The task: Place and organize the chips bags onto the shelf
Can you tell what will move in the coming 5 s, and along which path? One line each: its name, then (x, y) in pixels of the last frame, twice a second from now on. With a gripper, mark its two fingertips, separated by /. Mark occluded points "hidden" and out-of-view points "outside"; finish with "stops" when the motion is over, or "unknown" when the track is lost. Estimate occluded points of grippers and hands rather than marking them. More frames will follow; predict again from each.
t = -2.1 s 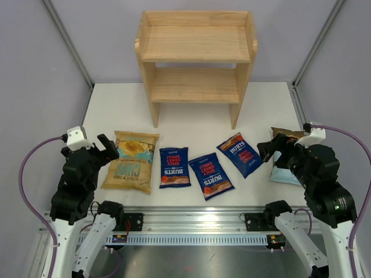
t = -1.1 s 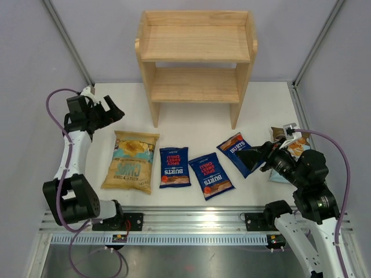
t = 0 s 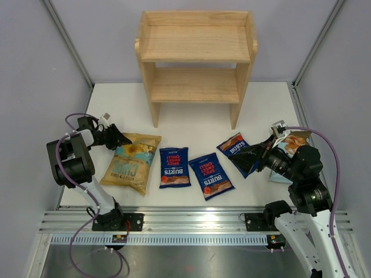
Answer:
yellow and teal chips bag: (132, 162) (120, 147) (123, 138) (134, 135) (141, 132) (151, 135) (168, 140) (165, 129) (164, 114) (167, 115) (172, 112)
robot's left gripper: (128, 144)/(131, 142) (112, 124)/(112, 124) (114, 120)/(114, 120) (119, 112)/(119, 112) (124, 111)/(124, 111) (124, 105)/(132, 113) (156, 124)/(156, 144) (158, 127)/(158, 128) (152, 113)/(152, 113) (156, 115)/(155, 115) (160, 115)/(159, 115)
robot's right gripper: (230, 156)/(240, 149) (223, 151)/(231, 147) (203, 157)/(209, 151) (164, 171)/(171, 157) (148, 157)/(151, 148) (163, 161)/(164, 156) (178, 165)/(180, 159) (187, 164)/(196, 146) (195, 159)/(202, 147) (181, 145)/(187, 137) (182, 135)/(186, 132)

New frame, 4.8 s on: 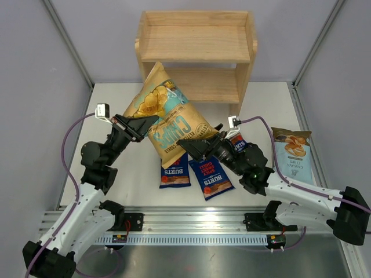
yellow and teal chips bag: (168, 115) (180, 108) (193, 101) (193, 92) (180, 82) (173, 76) (174, 77) (175, 79) stops
robot's left gripper: (158, 116)/(157, 116) (155, 125)/(160, 120) (120, 133)/(139, 130) (105, 151)/(127, 148) (105, 150)/(126, 148) (104, 150)/(126, 148) (104, 151)/(126, 149) (104, 151)/(126, 149) (105, 151)/(126, 149) (108, 150)/(129, 150) (114, 150)/(135, 151)
robot's right gripper: (180, 139)/(187, 132) (188, 135)/(190, 135) (204, 120)/(205, 121) (194, 100)/(196, 103) (179, 88)/(181, 92) (173, 85)/(176, 89) (170, 85)/(179, 98) (175, 96)/(186, 110) (202, 112)/(219, 119) (254, 133)/(275, 141) (267, 133)/(287, 133)

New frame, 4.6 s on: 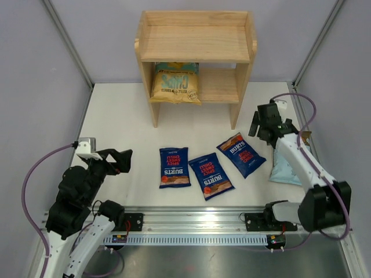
light blue cassava chips bag: (292, 156) (292, 156) (292, 156) (286, 147) (268, 142) (247, 143) (245, 141) (248, 139) (235, 131) (201, 110) (226, 126)
robot's left gripper: (110, 150)/(131, 150) (115, 150)/(136, 152) (117, 150)/(137, 152) (124, 148)/(144, 153) (166, 151)/(178, 160) (204, 161)/(218, 181) (227, 161)/(243, 181) (229, 153)/(249, 168) (229, 157)/(233, 159) (197, 135)/(200, 137) (214, 154)/(214, 156)
robot's right gripper: (258, 133)/(278, 139) (269, 136)/(288, 134) (283, 137)/(286, 137) (295, 122)/(295, 122) (284, 124)/(284, 124) (259, 127)/(259, 127) (259, 123)/(259, 123) (260, 127)/(260, 127) (259, 125)/(262, 131) (246, 131)/(258, 135) (235, 142)/(237, 138)

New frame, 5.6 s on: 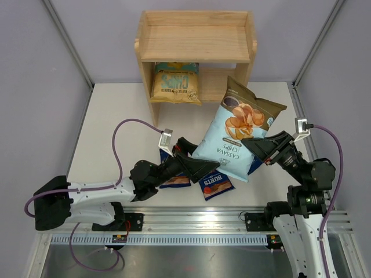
light blue cassava chips bag: (239, 129) (254, 120) (244, 123) (225, 133) (209, 117) (213, 93) (218, 81) (222, 74) stops
robot's left gripper: (217, 151)/(219, 163) (228, 145)/(231, 158) (228, 149)/(228, 151) (213, 158)/(214, 159) (205, 138)/(206, 138) (213, 111)/(215, 111) (223, 88)/(225, 87) (221, 90)/(223, 89) (220, 93)/(230, 88) (211, 100)/(227, 93) (207, 108)/(226, 104)
robot's right gripper: (244, 139)/(244, 137) (257, 131)/(257, 131) (250, 134)/(251, 133) (252, 135)/(260, 137) (274, 142)/(290, 148) (278, 147)/(294, 152) (273, 154)/(288, 155) (269, 156)/(281, 156) (269, 156)/(280, 156) (267, 157)/(278, 157) (257, 150)/(271, 151)

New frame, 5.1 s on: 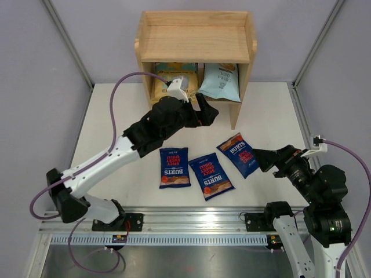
dark blue Burts chips bag: (174, 167) (174, 167) (174, 167) (174, 167) (170, 163) (161, 155) (157, 151) (155, 150) (157, 147) (159, 148) (161, 151)
robot's left gripper: (197, 112)/(217, 111) (156, 148)/(176, 150) (154, 174)/(169, 173) (164, 173)/(169, 173) (163, 166)/(163, 166) (160, 159)/(160, 159) (162, 155)/(162, 155) (163, 159)/(163, 159) (162, 159)/(165, 164) (156, 153)/(159, 164) (153, 149)/(154, 152)
robot's right gripper: (253, 149)/(267, 152) (243, 157)/(256, 157) (233, 169)/(242, 165) (233, 170)/(242, 165) (228, 164)/(234, 165) (198, 171)/(205, 174) (175, 162)/(181, 168) (171, 153)/(174, 158) (177, 148)/(177, 148) (180, 147)/(180, 147) (179, 152)/(179, 152)

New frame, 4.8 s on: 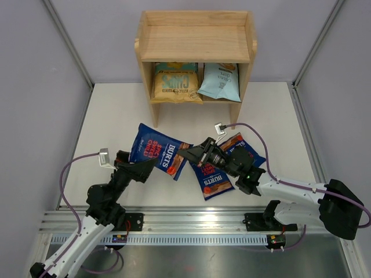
dark blue Burts chips bag: (160, 151) (163, 153) (162, 150) (166, 147) (191, 118) (208, 67) (220, 37) (229, 39) stops
robot's left gripper: (153, 149)/(156, 157) (154, 151)/(154, 151) (154, 149)/(154, 149) (158, 145)/(158, 147) (137, 136)/(148, 134) (114, 145)/(133, 146) (109, 155)/(130, 157) (108, 156)/(129, 158) (108, 155)/(129, 158) stops
robot's right gripper: (179, 151)/(179, 151) (183, 154)/(185, 151) (177, 163)/(179, 159) (178, 158)/(178, 158) (198, 136)/(199, 137) (212, 76)/(213, 77) (217, 44)/(218, 46) (226, 49)/(226, 51) (228, 40)/(228, 58) (228, 51)/(233, 75) (227, 116)/(239, 126)

